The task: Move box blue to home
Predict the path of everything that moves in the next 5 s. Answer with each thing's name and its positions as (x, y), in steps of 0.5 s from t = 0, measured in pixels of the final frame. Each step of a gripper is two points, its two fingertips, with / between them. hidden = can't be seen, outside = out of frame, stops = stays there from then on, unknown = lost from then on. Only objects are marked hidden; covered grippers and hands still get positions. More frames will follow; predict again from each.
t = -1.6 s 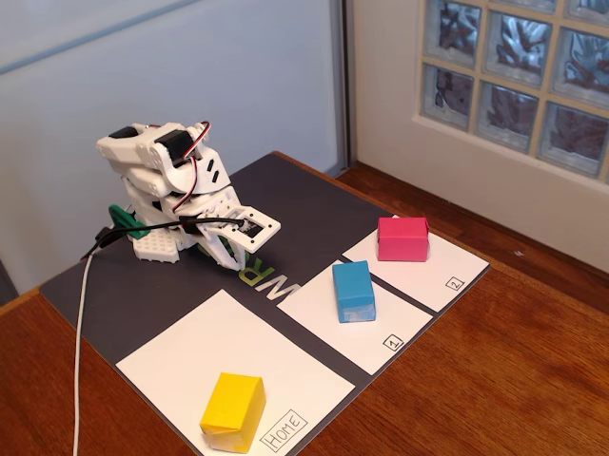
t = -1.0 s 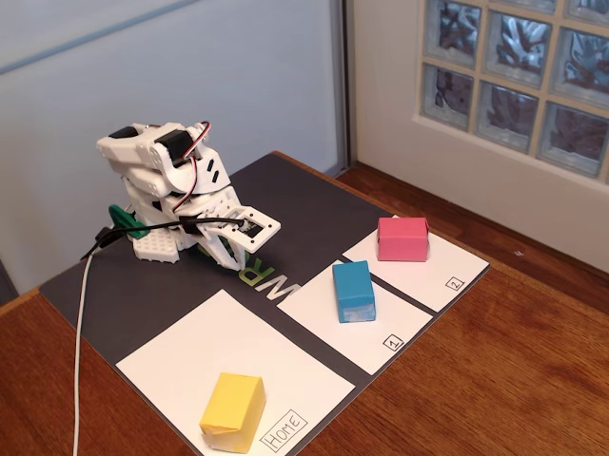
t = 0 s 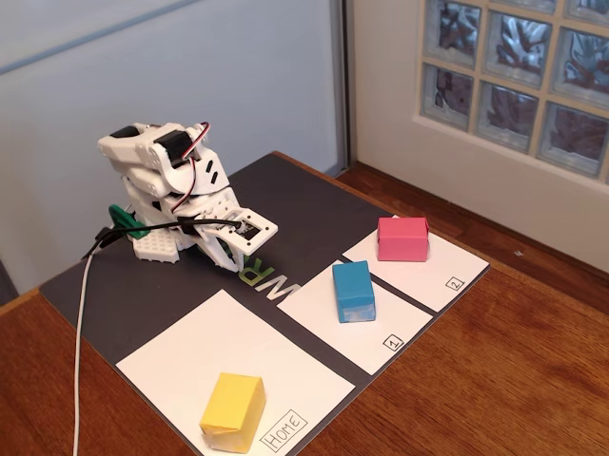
gripper: (230, 270)/(230, 270) (247, 242)/(247, 242) (309, 216)/(309, 216) (365, 210)/(365, 210) (375, 231)/(375, 231) (380, 234)/(380, 235) (372, 250)/(372, 250) (376, 254)/(327, 262) (377, 270)/(326, 276) (378, 288)/(328, 293) (376, 297)/(336, 300)

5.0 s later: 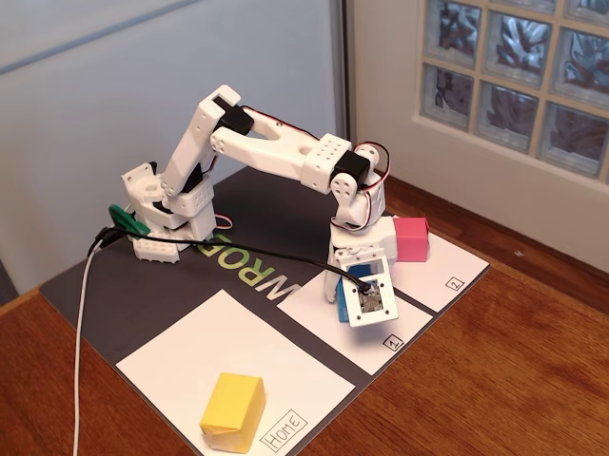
blue box: (354, 292) (357, 292) (361, 293) (353, 261) (324, 238) (226, 254) (190, 299) (205, 313) (213, 319) (219, 323) (229, 328)
gripper: (376, 297)/(336, 300) (377, 299)/(349, 301) (379, 298)/(351, 301) (395, 263)/(366, 273) (348, 235)/(319, 247) (244, 252)/(213, 256) (205, 310)/(173, 318) (218, 312)/(196, 331) (225, 313)/(202, 332) (236, 320)/(211, 337) (245, 327)/(220, 345)

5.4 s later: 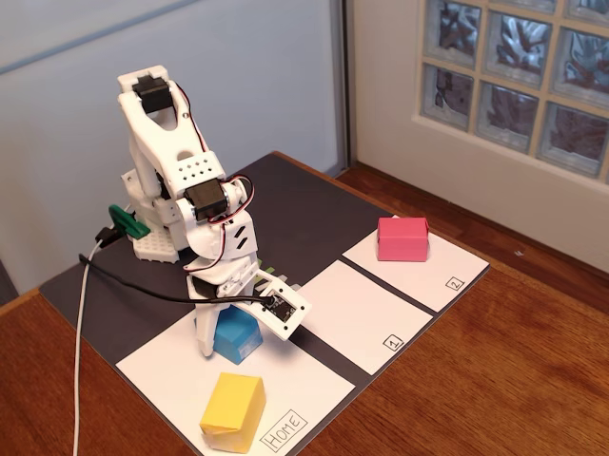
gripper: (244, 326)/(211, 355) (246, 315)/(211, 339) (243, 264)/(229, 271) (238, 231)/(238, 231) (224, 251)/(224, 251) (223, 268)/(223, 269) stops

